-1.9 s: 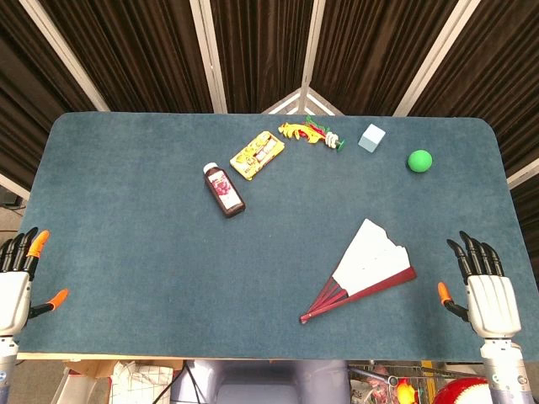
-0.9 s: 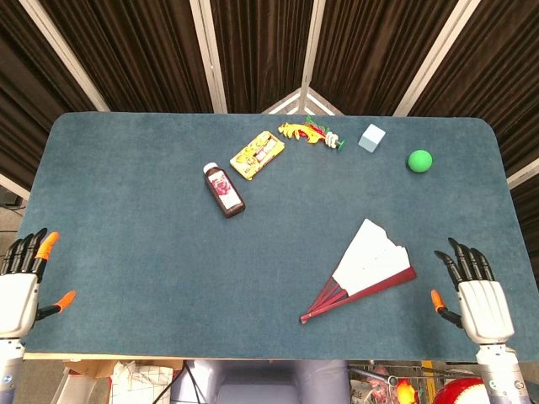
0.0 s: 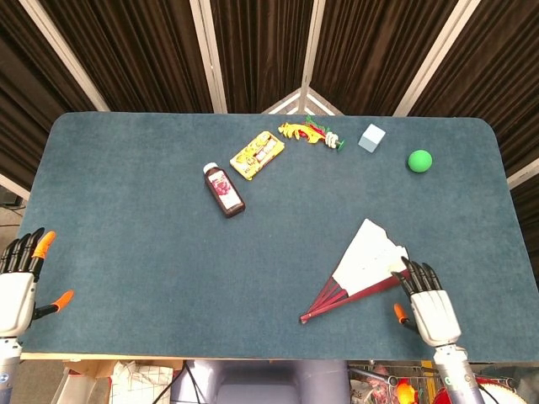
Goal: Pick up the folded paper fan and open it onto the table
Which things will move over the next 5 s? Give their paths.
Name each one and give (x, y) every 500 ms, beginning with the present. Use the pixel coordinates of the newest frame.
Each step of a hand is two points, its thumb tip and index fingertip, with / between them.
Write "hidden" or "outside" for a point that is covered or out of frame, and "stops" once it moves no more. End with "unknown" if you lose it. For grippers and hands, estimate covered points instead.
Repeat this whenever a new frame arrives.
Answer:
white paper fan with red ribs: (365, 268) (365, 268) (365, 268) (365, 268) (365, 266) (365, 265) (366, 264) (381, 252) (381, 252) (372, 221) (341, 190)
left robot hand: (72, 291)/(54, 231) (72, 290)/(52, 231) (71, 289)/(51, 231) (70, 289)/(50, 231) (71, 291)/(52, 231) (73, 291)/(55, 233) (73, 292)/(56, 233) (74, 293)/(56, 235) (75, 294)/(57, 235) (95, 285)/(80, 226) (126, 274)/(117, 215)
right robot hand: (396, 304)/(392, 272) (381, 312)/(374, 274) (370, 305)/(365, 275) (367, 302)/(363, 278) (367, 292)/(368, 277) (369, 289)/(369, 277) (365, 289)/(365, 277) (374, 273)/(376, 264) (376, 259)/(380, 251) (371, 222)/(372, 215) (339, 190)/(339, 181)

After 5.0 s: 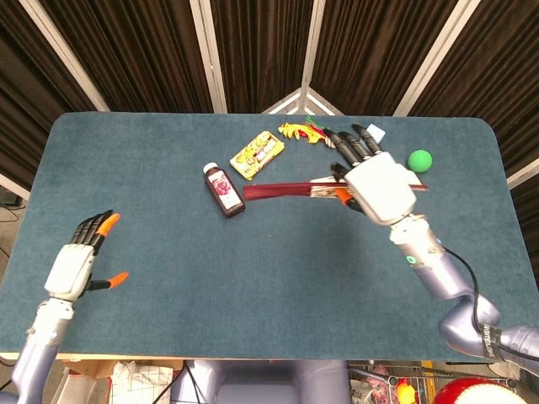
white paper fan with red ribs: (339, 188) (282, 200) (240, 209) (218, 222) (226, 219) (257, 201) (265, 200) (266, 203) (266, 205) (267, 206) (268, 201)
left robot hand: (128, 273)/(120, 215) (147, 266)/(139, 209) (165, 265)/(157, 210) (192, 264)/(185, 221) (194, 254)/(191, 233) (172, 231)/(168, 228) (186, 249)/(180, 212) (210, 258)/(199, 200) (234, 256)/(219, 205) (244, 247)/(235, 219) (226, 233)/(223, 220)
right robot hand: (336, 189)/(336, 178) (283, 195)/(281, 186) (241, 204)/(237, 194) (221, 216)/(216, 206) (233, 208)/(231, 197) (268, 189)/(269, 179) (275, 187)/(277, 178) (275, 191)/(277, 183) (275, 194)/(277, 187) (280, 193)/(283, 186) (291, 191)/(293, 183)

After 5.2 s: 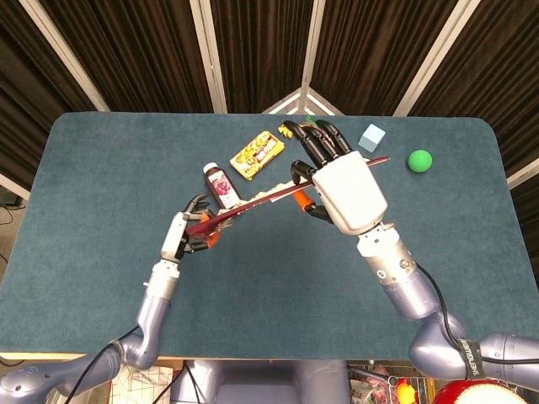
white paper fan with red ribs: (268, 198) (261, 191) (268, 194) (271, 196) (258, 196) (252, 213) (236, 234) (226, 248) (217, 247) stops
left robot hand: (217, 231)/(216, 219) (194, 223)/(195, 210) (188, 216)/(185, 201) (182, 213)/(177, 196) (180, 211)/(177, 191) (176, 215)/(178, 191) (170, 218)/(174, 192) (159, 229)/(164, 194) (135, 241)/(138, 187) (113, 254)/(113, 202) (79, 278)/(74, 223)
right robot hand: (295, 190)/(296, 183) (307, 185)/(309, 178) (314, 182)/(318, 174) (323, 178)/(327, 169) (322, 188)/(324, 181) (333, 221)/(316, 169) (360, 229)/(337, 168) (372, 218)/(355, 154) (366, 220)/(351, 155) (364, 223)/(351, 159) (373, 245)/(366, 181)

